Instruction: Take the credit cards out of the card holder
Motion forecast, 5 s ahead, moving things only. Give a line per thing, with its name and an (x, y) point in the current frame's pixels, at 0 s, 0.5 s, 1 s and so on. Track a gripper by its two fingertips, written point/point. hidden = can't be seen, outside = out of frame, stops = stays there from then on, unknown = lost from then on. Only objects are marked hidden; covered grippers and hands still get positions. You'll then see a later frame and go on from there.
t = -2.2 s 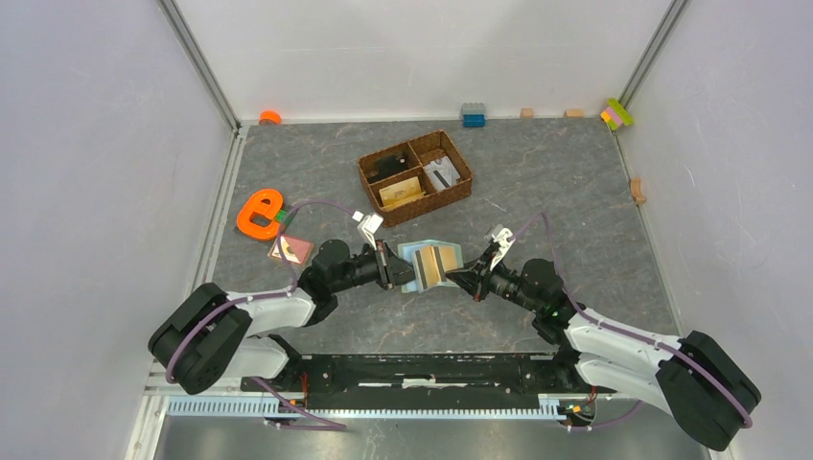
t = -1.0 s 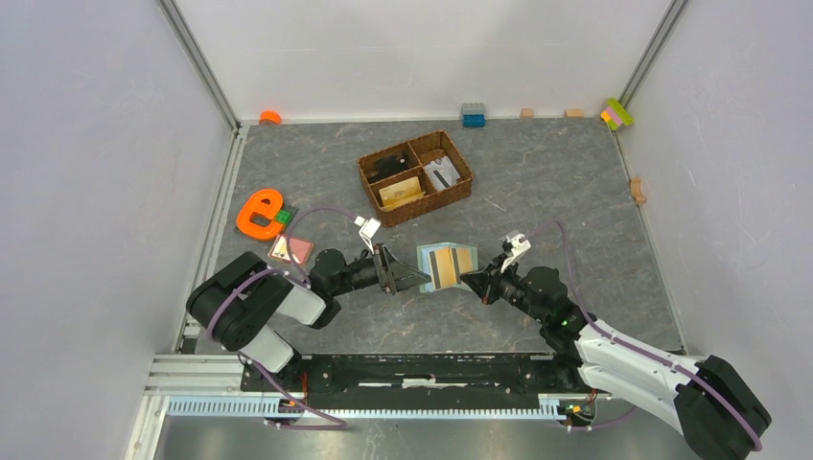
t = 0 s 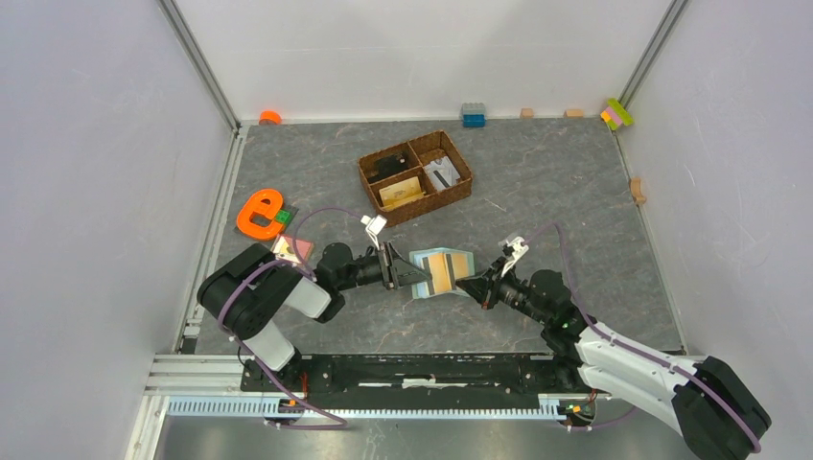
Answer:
green and blue card holder: (442, 273) (442, 274) (441, 274) (438, 269) (435, 262) (434, 261) (434, 262) (433, 263) (431, 263) (427, 262) (419, 260)
gold credit card 1: (434, 273) (434, 274) (432, 274) (429, 270) (426, 264) (425, 264) (425, 265) (429, 265) (436, 263) (440, 260) (442, 257)
gold credit card 2: (457, 271) (459, 272) (458, 273) (456, 266) (452, 257) (451, 257) (452, 259) (453, 259) (453, 258) (447, 257) (437, 256)
robot's left gripper: (429, 275)/(432, 275) (430, 276)/(430, 276) (426, 276)/(427, 276) (427, 272)/(427, 273) (420, 264)/(420, 264) (420, 265)/(420, 266) (419, 265)/(419, 266) (418, 266)/(418, 267) stops
robot's right gripper: (457, 280)/(457, 280) (462, 276)/(469, 271) (468, 270)/(479, 260) (448, 295)/(456, 283) (436, 291)/(442, 280) (434, 277)/(438, 270) (433, 274)/(433, 274) (441, 272)/(441, 272) (447, 270)/(447, 270) (450, 267)/(450, 267) (452, 265)/(452, 265)

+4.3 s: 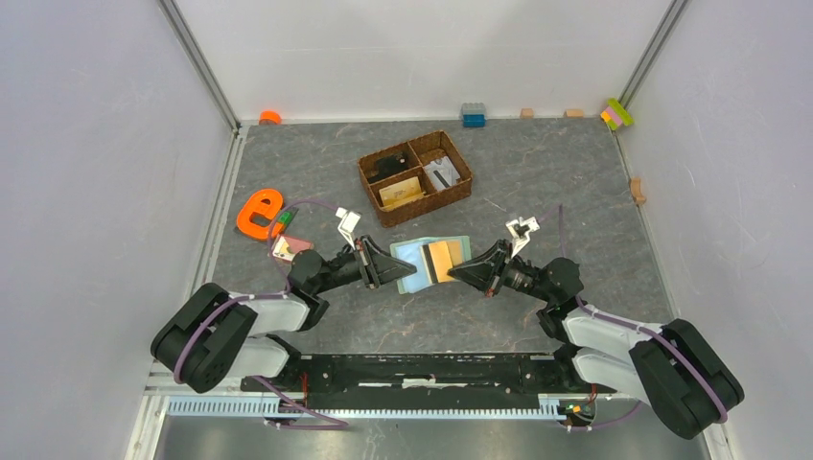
green and blue card holder: (431, 263) (423, 261) (415, 259) (398, 253) (367, 241) (348, 234) (344, 233) (344, 233) (343, 234) (346, 235) (354, 234)
gold credit card 1: (438, 262) (441, 258) (444, 255) (445, 246) (441, 228) (427, 195) (412, 170) hidden hidden (400, 193) (400, 192)
gold credit card 2: (451, 258) (441, 257) (432, 255) (413, 249) (378, 234) (357, 226) (352, 225) (351, 225) (351, 226) (355, 228) (363, 227)
robot's left gripper: (416, 266)/(416, 266) (413, 265)/(413, 265) (406, 264)/(407, 264) (392, 261)/(392, 261) (358, 247)/(359, 247) (341, 247)/(341, 246) (338, 246)/(339, 246) (337, 246)/(337, 246) (337, 247)/(338, 247) (338, 248)/(339, 248) (347, 248)/(348, 247)
robot's right gripper: (449, 269)/(449, 269) (451, 266)/(451, 266) (455, 263)/(455, 263) (457, 257)/(457, 257) (455, 237)/(455, 237) (433, 194)/(433, 194) (418, 173)/(418, 173) (417, 179)/(417, 179) (417, 185)/(417, 185) (417, 186)/(415, 176) (411, 200)/(423, 168)

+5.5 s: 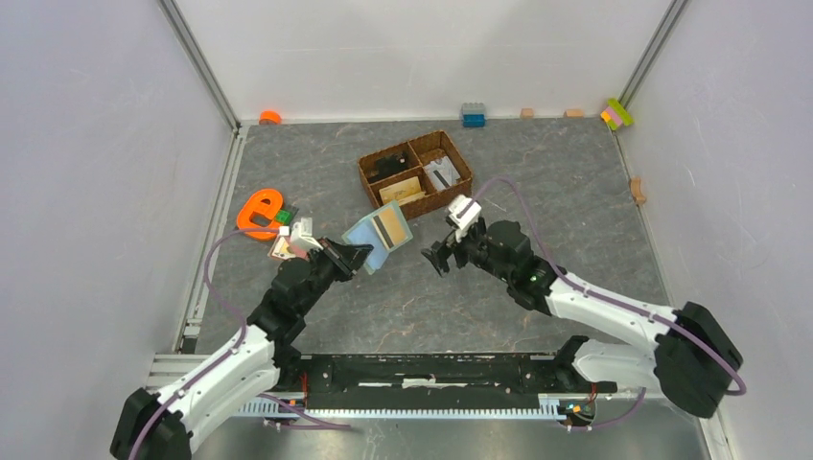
green and blue card holder: (379, 236) (400, 244) (411, 251) (415, 252) (419, 253) (425, 257) (431, 259) (433, 257) (435, 257) (427, 260) (424, 263)
gold credit card 2: (390, 229) (414, 238) (426, 245) (431, 248) (434, 249) (440, 254) (448, 256) (451, 257) (451, 259) (444, 262) (441, 264)
robot's left gripper: (369, 245)/(369, 245) (389, 251)/(390, 251) (398, 257)/(399, 257) (403, 257)/(403, 258) (407, 257)/(407, 257) (411, 261)/(411, 261) (418, 263)/(419, 263) (397, 250)/(407, 250) (398, 248)/(402, 250) (425, 266)/(429, 269) (430, 267)/(431, 269)
robot's right gripper: (424, 248)/(448, 221) (442, 250)/(473, 232) (453, 250)/(483, 233) (452, 252)/(481, 236) (458, 259)/(481, 243) (456, 264)/(475, 241) (455, 264)/(460, 256) (459, 262)/(459, 262) (459, 263)/(459, 263) (451, 266)/(451, 266) (447, 270)/(447, 270)

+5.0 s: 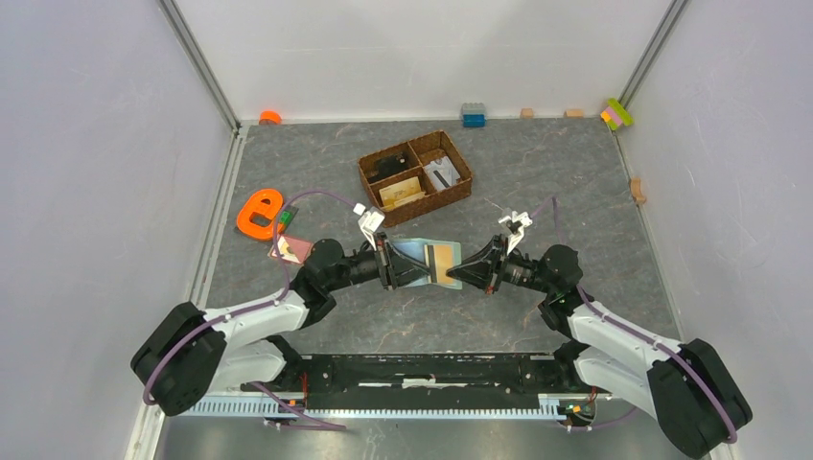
green and blue card holder: (424, 263) (428, 263) (428, 263) (432, 259) (432, 260) (431, 263) (433, 263) (441, 259) (443, 258) (461, 246) (485, 232)
gold credit card 2: (441, 264) (441, 264) (440, 264) (436, 261) (436, 262) (435, 265) (431, 265) (421, 255) (416, 253) (416, 236) hidden
robot's left gripper: (430, 267)/(431, 269) (433, 268)/(433, 268) (431, 268)/(431, 268) (425, 264)/(425, 264) (428, 267)/(429, 268) (430, 265)/(432, 269) (429, 268)/(429, 268) (418, 257)/(418, 257) (414, 255)/(414, 255) (411, 243)/(411, 243) (427, 194)/(427, 194)
robot's right gripper: (447, 270)/(447, 270) (445, 272)/(446, 268) (448, 267)/(448, 267) (452, 265)/(452, 265) (451, 267)/(451, 267) (450, 270)/(450, 270) (452, 268)/(452, 268) (461, 264)/(461, 264) (462, 265)/(462, 265) (470, 256)/(470, 256) (497, 239)/(497, 239)

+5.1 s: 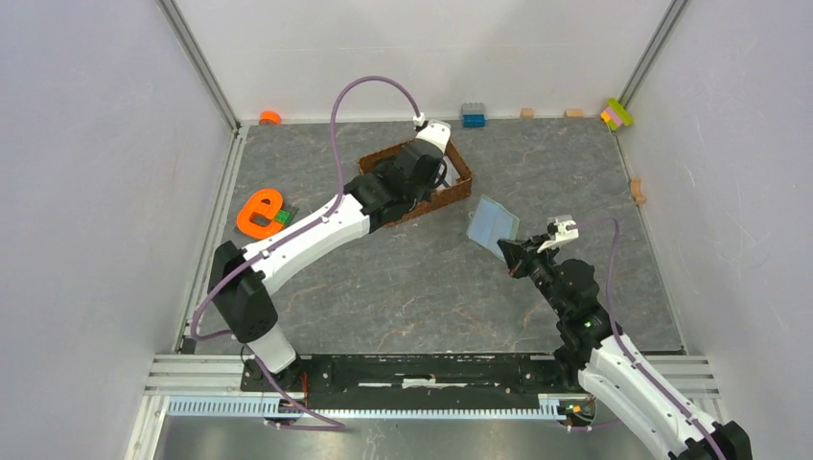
green and blue card holder: (493, 227) (503, 227) (501, 230) (489, 235) (463, 242) (455, 245) (454, 247) (454, 247) (454, 250) (458, 256) (453, 265)
robot's left gripper: (421, 178)/(421, 178) (402, 181)/(402, 181) (391, 188)/(391, 188) (398, 181)/(405, 194) (395, 207)/(422, 222) (414, 248)/(438, 269) (420, 246)/(441, 260) (432, 251)/(440, 259) (445, 260)/(445, 260) (445, 260)/(445, 260) (445, 277)/(445, 277)
robot's right gripper: (501, 239)/(501, 239) (509, 240)/(509, 240) (507, 242)/(507, 242) (504, 245)/(504, 245) (476, 253)/(476, 253) (467, 256)/(467, 256) (469, 256)/(469, 256) (470, 255)/(470, 255) (465, 258)/(465, 258) (468, 258)/(473, 254) (464, 268)/(469, 265)

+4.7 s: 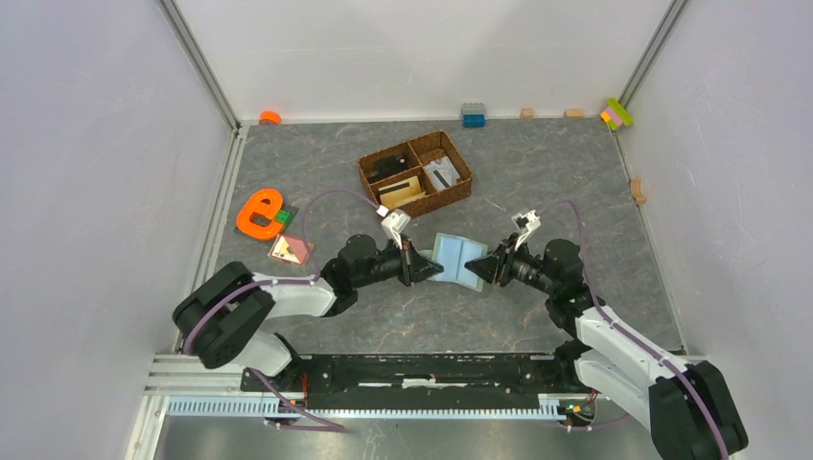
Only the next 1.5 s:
green and blue card holder: (456, 260) (450, 269) (441, 271) (440, 271)
robot's left gripper: (442, 267)/(442, 267) (448, 276)/(451, 276) (425, 268)/(446, 272) (414, 259)/(431, 265)
robot's right gripper: (466, 263)/(471, 259) (461, 272)/(466, 270) (448, 277)/(454, 272) (431, 280)/(437, 276)

